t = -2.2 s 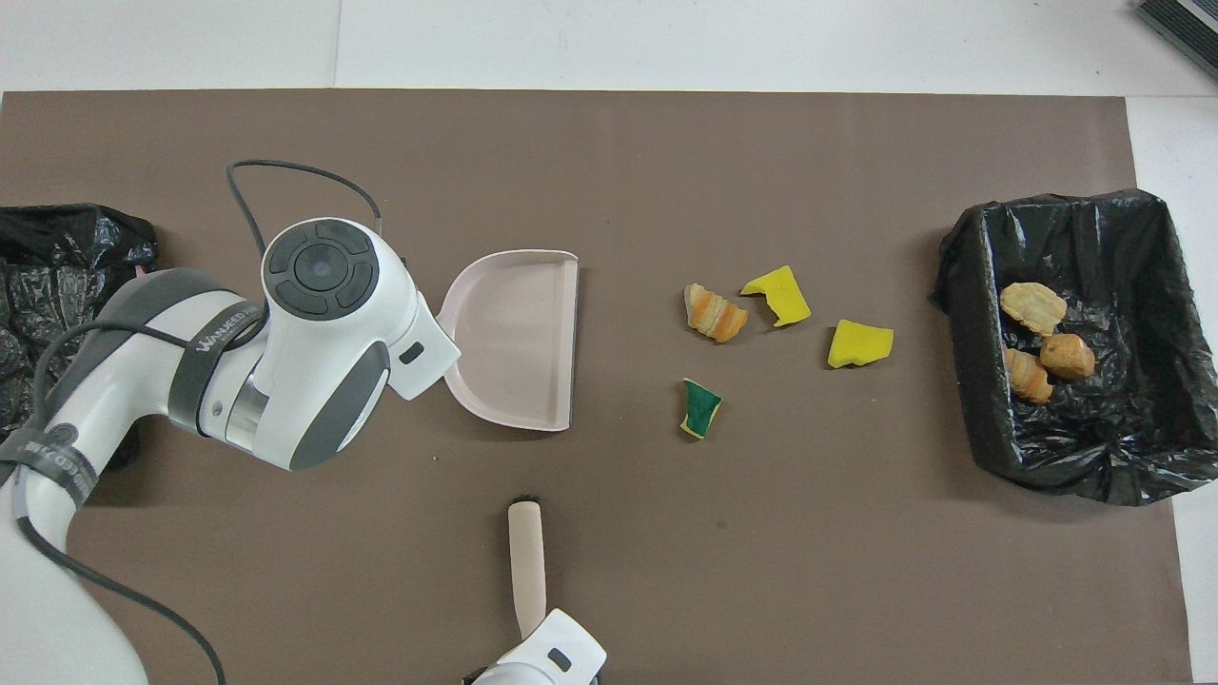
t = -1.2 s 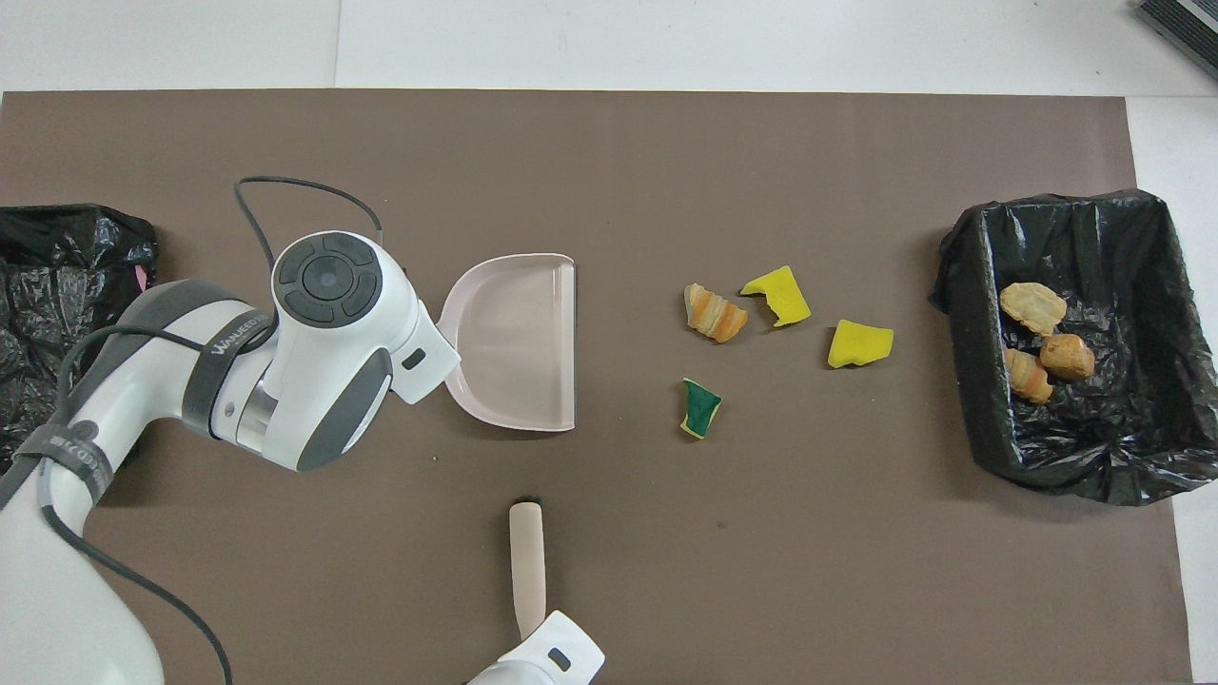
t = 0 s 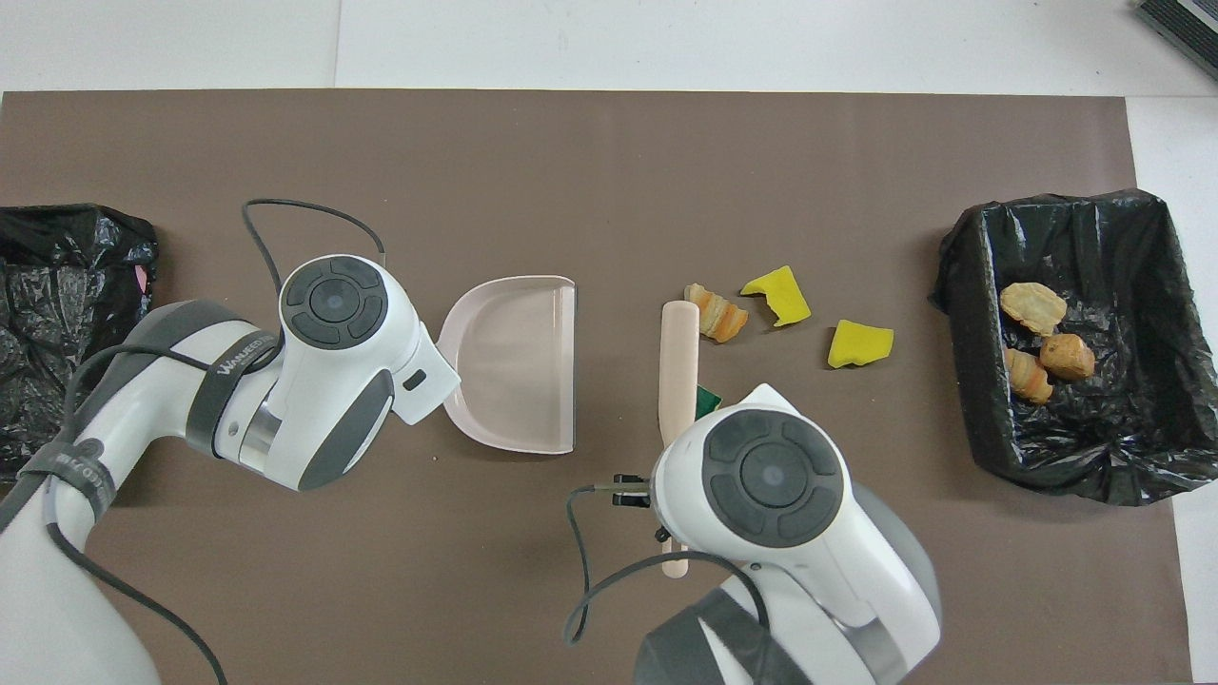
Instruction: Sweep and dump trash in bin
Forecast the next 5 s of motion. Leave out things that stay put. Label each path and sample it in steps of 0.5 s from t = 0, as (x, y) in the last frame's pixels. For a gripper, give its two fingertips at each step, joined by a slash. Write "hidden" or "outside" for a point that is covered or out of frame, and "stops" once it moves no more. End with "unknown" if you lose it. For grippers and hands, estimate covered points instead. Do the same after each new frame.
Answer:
beige hand brush: (678, 438) (839, 359) (943, 356) (930, 363) (821, 360) (690, 374) (576, 385) (630, 378) (700, 404) (727, 486) (717, 518)
striped croissant piece: (716, 314) (716, 314) (716, 314) (716, 314) (716, 314) (616, 325) (516, 382) (500, 396) (501, 401) (502, 407) (502, 411)
notched yellow sponge piece: (776, 295) (776, 295) (776, 295) (776, 295) (753, 292) (642, 308) (525, 329) (503, 333) (503, 336) (505, 342) (506, 346)
yellow sponge piece: (860, 342) (860, 342) (860, 342) (860, 342) (778, 360) (689, 390) hidden hidden (674, 398) stops
green and yellow sponge piece: (700, 407) (700, 407) (700, 407) (700, 407) (700, 407) hidden hidden hidden hidden (687, 449) (687, 449)
robot's right gripper: (683, 500)/(660, 499) (845, 397)/(824, 396) (975, 393)/(953, 395) (950, 405)/(930, 407) (838, 400)/(819, 403) (715, 417)/(697, 421) (588, 437)/(570, 438) (592, 430)/(573, 429) (712, 446)/(692, 439) (723, 545)/(705, 533) (698, 569)/(682, 558)

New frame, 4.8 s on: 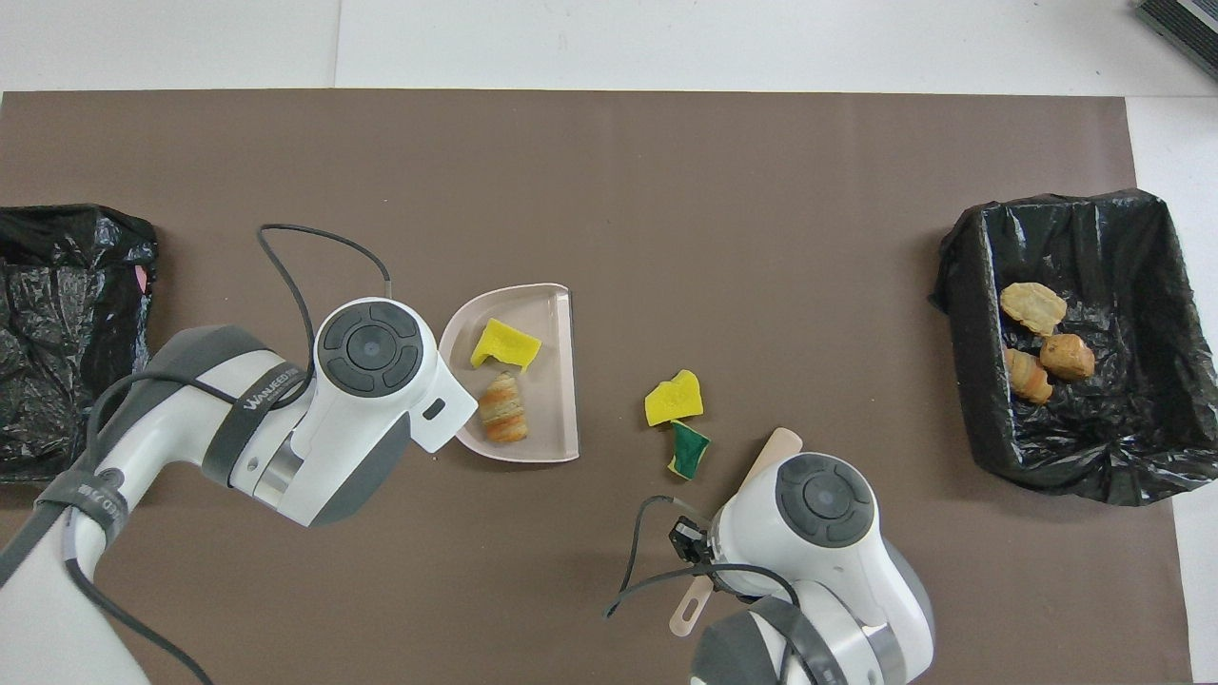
pale pink dustpan: (483, 375) (483, 378) (483, 379) (483, 379) (483, 379) (482, 378) (442, 365) (308, 321) (128, 269) (23, 261) hidden
beige hand brush: (737, 531) (682, 486) (615, 450) (560, 443) (568, 444) (644, 460) (648, 502) (642, 522) (596, 557) (558, 574) (541, 578)
striped croissant piece: (502, 409) (502, 412) (502, 413) (499, 412) (497, 410) (498, 412) (464, 400) (337, 364) (161, 327) hidden hidden
notched yellow sponge piece: (506, 344) (506, 347) (498, 347) (487, 345) (485, 346) (484, 346) (446, 332) (305, 290) (109, 244) hidden hidden
yellow sponge piece: (674, 398) (652, 385) (595, 362) (544, 350) (543, 351) (549, 351) (513, 333) (382, 284) (195, 224) (46, 209) hidden
green and yellow sponge piece: (687, 449) (655, 431) (588, 407) (535, 396) (528, 395) (528, 399) (494, 384) (368, 343) (188, 299) (44, 295) hidden
robot's left gripper: (397, 388)/(397, 364) (397, 390)/(397, 367) (396, 391)/(396, 368) (396, 391)/(396, 368) (396, 391)/(396, 367) (396, 391)/(396, 367) (366, 389)/(364, 365) (202, 353)/(196, 325) (1, 316)/outside outside outside
robot's right gripper: (718, 578)/(701, 567) (668, 542)/(652, 532) (608, 495)/(590, 490) (521, 496)/(501, 491) (583, 489)/(563, 486) (671, 510)/(650, 512) (692, 565)/(670, 570) (691, 565)/(670, 569) (640, 594)/(620, 600) (573, 641)/(552, 644) (568, 638)/(536, 641)

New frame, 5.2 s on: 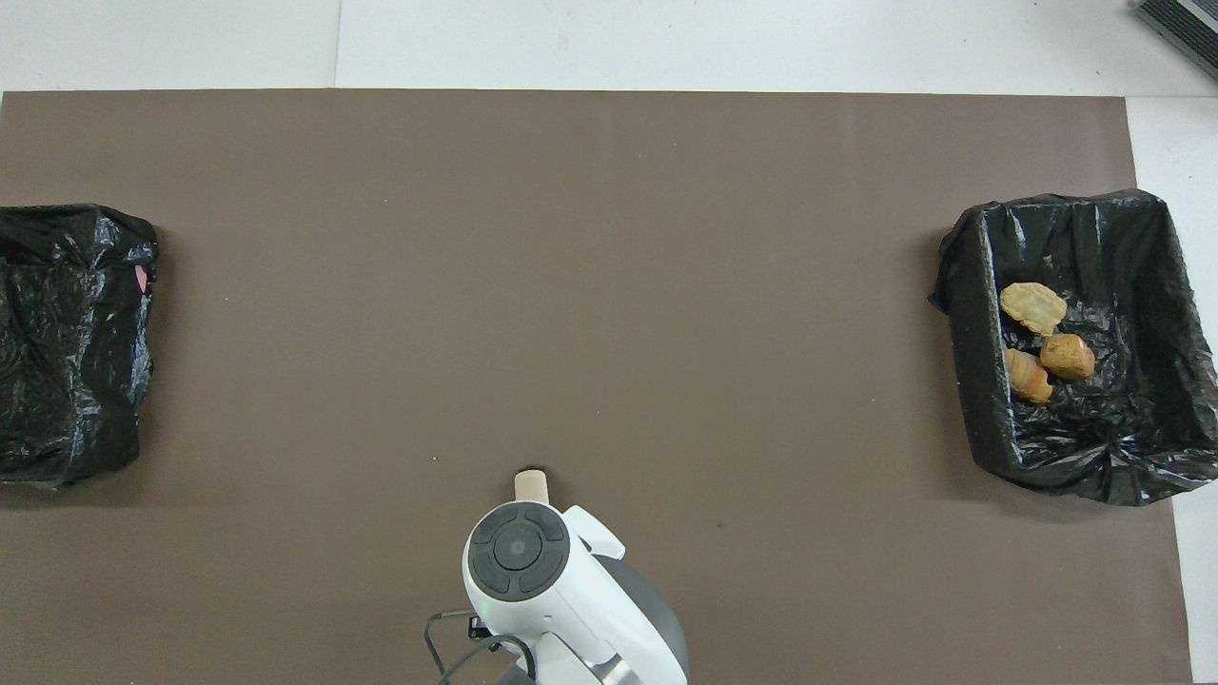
pale pink dustpan: hidden hidden hidden hidden hidden (23, 263) (131, 246) (331, 236) (454, 234) (507, 223) (563, 266)
robot's left gripper: outside outside outside outside outside outside (2, 305)/outside (283, 322)/(255, 308) (462, 302)/(437, 301) (536, 307)/(512, 305) (559, 328)/(531, 325)
robot's right gripper: (577, 632)/(523, 636) (630, 568)/(547, 569) (687, 512)/(602, 514) (739, 464)/(654, 473) (882, 377)/(798, 391) (1053, 319)/(962, 329) (1154, 318)/(1052, 306) (1160, 323)/(1057, 307) stops

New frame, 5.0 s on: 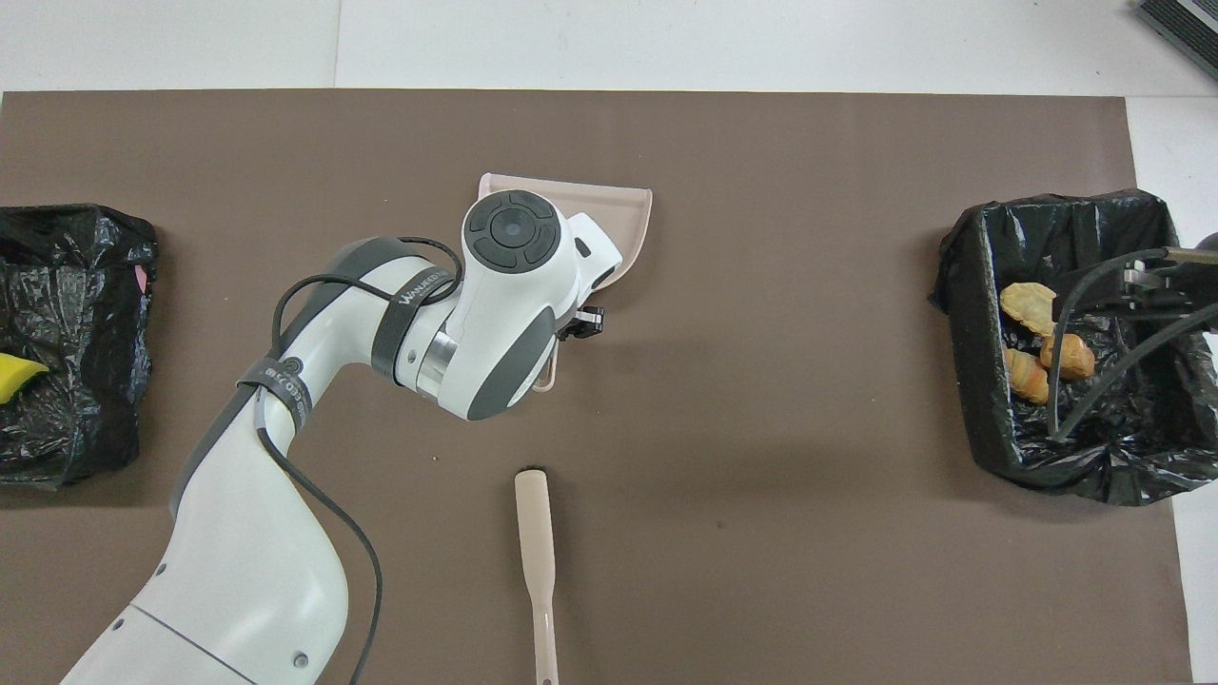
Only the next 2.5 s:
robot's left gripper: (559, 329)/(533, 326) (545, 292)/(471, 290) (363, 320)/(267, 328) (237, 358)/(134, 358) (118, 343)/outside (69, 337)/outside

